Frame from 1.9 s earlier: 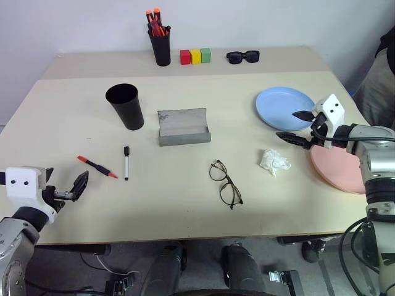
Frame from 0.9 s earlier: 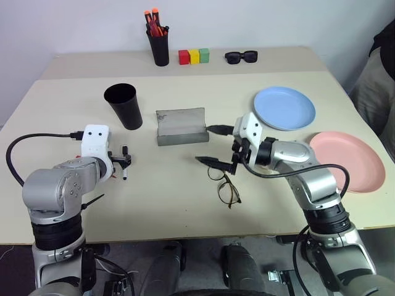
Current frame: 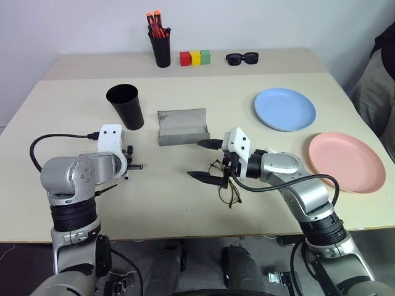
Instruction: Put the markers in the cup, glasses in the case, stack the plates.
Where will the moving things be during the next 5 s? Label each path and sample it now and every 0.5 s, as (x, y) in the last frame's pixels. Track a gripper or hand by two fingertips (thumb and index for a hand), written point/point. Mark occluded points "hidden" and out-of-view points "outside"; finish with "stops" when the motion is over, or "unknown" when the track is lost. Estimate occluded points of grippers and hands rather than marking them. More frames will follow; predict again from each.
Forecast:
white marker with black cap: (126, 163) (105, 98) (102, 65) (109, 70) hidden (128, 107) (128, 107) (128, 107) (128, 107) hidden hidden
red and black marker: hidden (97, 168) (97, 168) (97, 168) (97, 168) (97, 168) hidden hidden (63, 113) (101, 72) (110, 67)
left gripper: (123, 158)/(130, 158) (102, 94)/(108, 92) (98, 58)/(103, 56) (105, 63)/(110, 62) (105, 69)/(117, 67) (87, 65)/(99, 62) (67, 93)/(79, 89) (80, 141)/(92, 133) (68, 132)/(76, 126) (99, 75)/(105, 73) (108, 72)/(114, 70)
right gripper: (196, 143)/(187, 173) (189, 137)/(179, 167) (182, 132)/(171, 163) (187, 119)/(173, 147) (191, 113)/(174, 136) (192, 112)/(173, 134) (194, 111)/(177, 134) stops

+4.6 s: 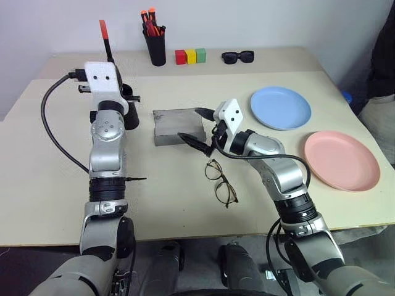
red and black marker: (111, 61) (110, 69) (114, 80) (118, 92) (121, 101) stops
gray glasses case: (182, 127) (182, 127) (182, 127) (182, 127) (182, 127) (179, 140) (175, 152) (173, 160) stops
left gripper: (109, 65)/(115, 64) (107, 73)/(114, 72) (128, 91)/(138, 97) (149, 110)/(162, 122) (169, 124)/(183, 142) (168, 140)/(177, 158) (168, 155)/(171, 175) (168, 163)/(168, 185) (164, 169)/(170, 193) (157, 179)/(167, 202) (164, 183)/(176, 205)
right gripper: (194, 110)/(177, 133) (197, 110)/(179, 133) (209, 122)/(196, 147) (222, 134)/(212, 161) (233, 145)/(226, 173) (236, 148)/(227, 173) (238, 151)/(227, 172) (235, 158)/(225, 175) (223, 171)/(216, 180) (221, 174)/(219, 179) (224, 175)/(215, 184)

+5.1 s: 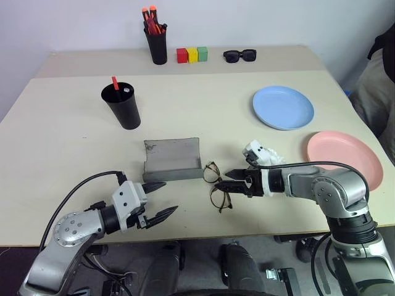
gray glasses case: (173, 160) (171, 160) (169, 162) (169, 162) (169, 165) (169, 165) (169, 165) (168, 168) (165, 179) stops
tortoiseshell eyeglasses: (218, 186) (223, 182) (219, 168) (176, 144) (172, 162) (169, 169) (169, 169) (168, 171) (166, 179) hidden hidden
left gripper: (167, 183)/(178, 206) (169, 186)/(181, 209) (160, 187)/(174, 208) (128, 179)/(145, 195) (121, 177)/(139, 192) (132, 157)/(147, 168) (173, 119)/(176, 121) (178, 140)/(180, 142) (168, 156)/(170, 159) (162, 166)/(165, 169) (181, 173)/(183, 177)
right gripper: (225, 175)/(214, 186) (227, 175)/(219, 183) (220, 167)/(219, 170) (178, 144)/(177, 147) (175, 155)/(174, 162) (179, 144)/(179, 165) (211, 146)/(206, 169) (230, 146)/(221, 167) (231, 135)/(221, 156) (235, 131)/(225, 150) (272, 119)/(267, 131)
human hand: outside outside (384, 50)/(379, 53) (372, 66)/(367, 69) (366, 70)/(360, 74) (363, 74)/(357, 77) (359, 75)/(354, 78) stops

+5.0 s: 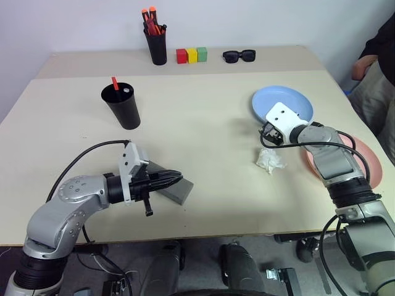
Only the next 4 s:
blue plate: (283, 108) (287, 104) (312, 101) (351, 147) (351, 161) stops
crumpled white tissue: (273, 161) (273, 161) (273, 161) (273, 161) (273, 161) (287, 156) (337, 142) (339, 160) (336, 161)
left gripper: (181, 173)/(183, 177) (196, 172)/(198, 176) (214, 156)/(217, 160) (232, 159)/(235, 163) (223, 154)/(225, 158) (220, 151)/(222, 154) (219, 147)/(222, 150) (183, 142)/(185, 145) (137, 138)/(140, 141)
right gripper: (272, 119)/(267, 131) (277, 120)/(275, 125) (303, 123)/(301, 127) (336, 157)/(330, 164) (293, 145)/(280, 161) (291, 155)/(285, 161) (339, 142)/(333, 148) (315, 135)/(301, 146) (276, 109)/(261, 126)
human hand: (361, 76)/(355, 80) (363, 76)/(357, 80) (369, 79)/(363, 83) (367, 80)/(362, 83) (372, 82)/(366, 85) (369, 81)/(364, 85) (370, 81)/(365, 85) (367, 79)/(361, 83) (365, 79)/(360, 83)

